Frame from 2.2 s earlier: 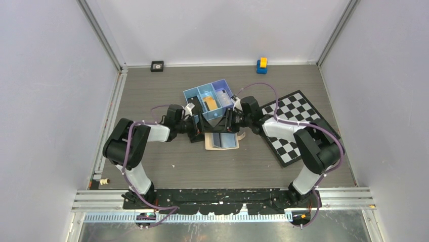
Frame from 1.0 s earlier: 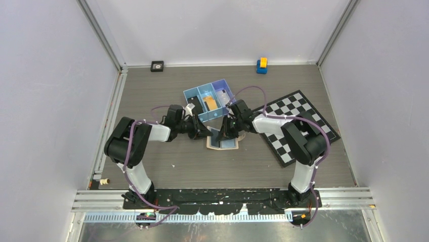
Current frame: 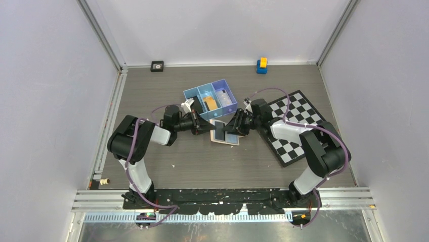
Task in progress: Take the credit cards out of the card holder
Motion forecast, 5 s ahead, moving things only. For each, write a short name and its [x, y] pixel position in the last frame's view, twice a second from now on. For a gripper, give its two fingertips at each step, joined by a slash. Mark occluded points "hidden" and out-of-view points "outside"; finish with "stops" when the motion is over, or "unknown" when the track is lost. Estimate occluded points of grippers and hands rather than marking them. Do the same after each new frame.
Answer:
tan card holder with blue sleeves: [225, 133] [223, 129] [225, 125] [225, 124] [221, 126] [214, 132] [209, 135] [208, 139] stops
black credit card: [220, 131] [219, 127] [219, 123] [219, 122] [226, 121] [230, 117] [219, 107] [206, 103] [201, 103] [197, 105] [196, 106]
robot's left gripper: [215, 127]/[216, 127] [215, 123]/[215, 123] [214, 121]/[214, 121] [214, 121]/[214, 121] [212, 121]/[212, 121] [204, 127]/[204, 127] [199, 132]/[199, 132] [197, 136]/[198, 136] stops
robot's right gripper: [223, 130]/[227, 132] [221, 126]/[224, 129] [224, 124]/[224, 125] [223, 122]/[223, 122] [231, 120]/[231, 120] [236, 116]/[236, 116] [225, 103]/[225, 103] [210, 100]/[210, 100] [205, 101]/[205, 101] [196, 107]/[196, 107] [203, 109]/[208, 110]

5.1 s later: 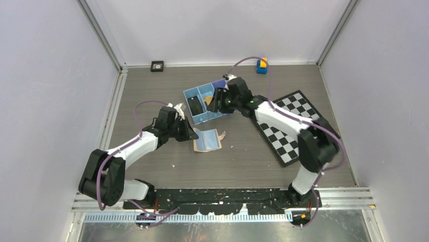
tan card holder with blue sleeves: [208, 140] [219, 136] [222, 134] [223, 136] [223, 136] [223, 135] [218, 128] [215, 120] stops
robot's left gripper: [197, 137]/[198, 137] [212, 126]/[212, 126] [212, 132]/[213, 132] [213, 132]/[213, 132] [213, 134]/[221, 133] [219, 137]/[220, 136] [215, 127]/[216, 127] [214, 119]/[215, 119] [217, 117]/[217, 117] stops
robot's right gripper: [208, 109]/[217, 110] [230, 125]/[244, 127] [232, 129]/[242, 130] [238, 128]/[242, 129] [238, 130]/[238, 130] [236, 129]/[236, 129] [232, 122]/[246, 124] [233, 117]/[243, 122] [231, 113]/[239, 118] [231, 111]/[235, 119] [235, 113]/[235, 113]

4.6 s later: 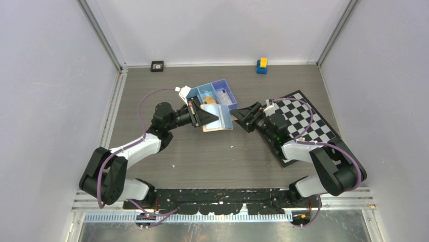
tan card holder with blue sleeves: [217, 118] [218, 119] [220, 122] [221, 126] [220, 132] [220, 136] stops
robot's left gripper: [218, 117]/[218, 117] [218, 119]/[218, 119] [215, 122]/[218, 121] [217, 126]/[219, 125] [215, 133]/[216, 133] [213, 136]/[214, 136] [213, 136]/[214, 136] [212, 136]/[215, 135] [211, 135]/[225, 135] [211, 136]/[228, 138] [211, 135]/[227, 139]
robot's right gripper: [231, 111]/[235, 118] [236, 113]/[236, 113] [239, 111]/[239, 111] [238, 114]/[238, 114] [241, 125]/[241, 125] [237, 131]/[243, 134] [231, 132]/[235, 133] [234, 135]/[234, 135] stops

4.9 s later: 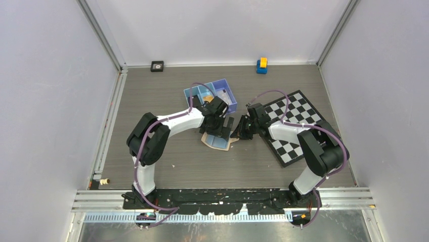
tan card holder with blue sleeves: [217, 139] [220, 140] [220, 141] [218, 135] [213, 126] [213, 120] [214, 119] [214, 118] [216, 120] [217, 122] [217, 125]
robot's left gripper: [210, 135]/[228, 139] [214, 137]/[224, 139] [217, 137]/[221, 138] [213, 136]/[214, 136] [213, 124]/[213, 124] [211, 117]/[212, 117] [213, 117]/[214, 116] [214, 116]/[214, 116] [218, 119]/[218, 118] [216, 120]/[217, 120] [213, 124]/[218, 121]
robot's right gripper: [231, 137]/[231, 137] [232, 137]/[232, 137] [233, 137]/[233, 137] [230, 128]/[240, 133] [228, 124]/[237, 129] [227, 122]/[235, 127] [226, 121]/[231, 125] [226, 123]/[233, 127] [224, 122]/[228, 126] [228, 124]/[230, 125] [227, 127]/[228, 127]

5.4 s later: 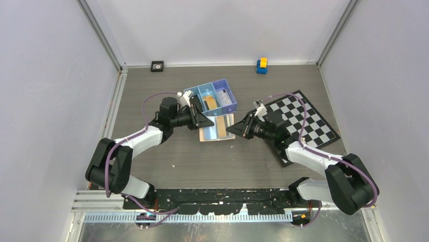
robot's left gripper: [213, 124]/[214, 124] [212, 124]/[213, 124] [214, 122]/[215, 122] [214, 121]/[215, 120] [214, 117]/[214, 117] [215, 115]/[215, 114] [215, 115]/[215, 114] [211, 115]/[211, 115] [211, 116]/[211, 116] [210, 120]/[211, 119] [211, 123]/[211, 122]
robot's right gripper: [228, 129]/[229, 129] [233, 126]/[238, 128] [231, 128]/[237, 130] [232, 125]/[241, 129] [230, 122]/[235, 126] [229, 119]/[231, 122] [228, 118]/[228, 122] [231, 118]/[231, 119] [231, 120]/[231, 120] [225, 126]/[225, 126] [224, 128]/[225, 128]

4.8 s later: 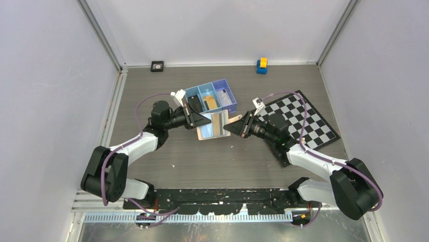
tan card holder with blue sleeves: [213, 125] [214, 128] [215, 129] [214, 128] [214, 126] [214, 125] [214, 123] [213, 122] [213, 123] [213, 127] [215, 134]
robot's left gripper: [211, 121]/[211, 121] [210, 124]/[210, 123] [208, 124]/[213, 121] [212, 123]/[216, 120] [215, 120]/[215, 120] [215, 119]/[215, 119] [215, 117]/[215, 117] [213, 116]/[213, 116] [214, 118]/[214, 118] [214, 122]/[217, 121] [218, 132]/[226, 129]
robot's right gripper: [224, 127]/[225, 127] [225, 128]/[225, 129] [226, 130]/[227, 130] [227, 127]/[227, 127] [228, 126]/[228, 126] [229, 124]/[230, 125] [229, 123]/[229, 123] [226, 122]/[227, 122] [223, 125]/[226, 126] [222, 130]/[223, 130] [225, 135]/[226, 135]

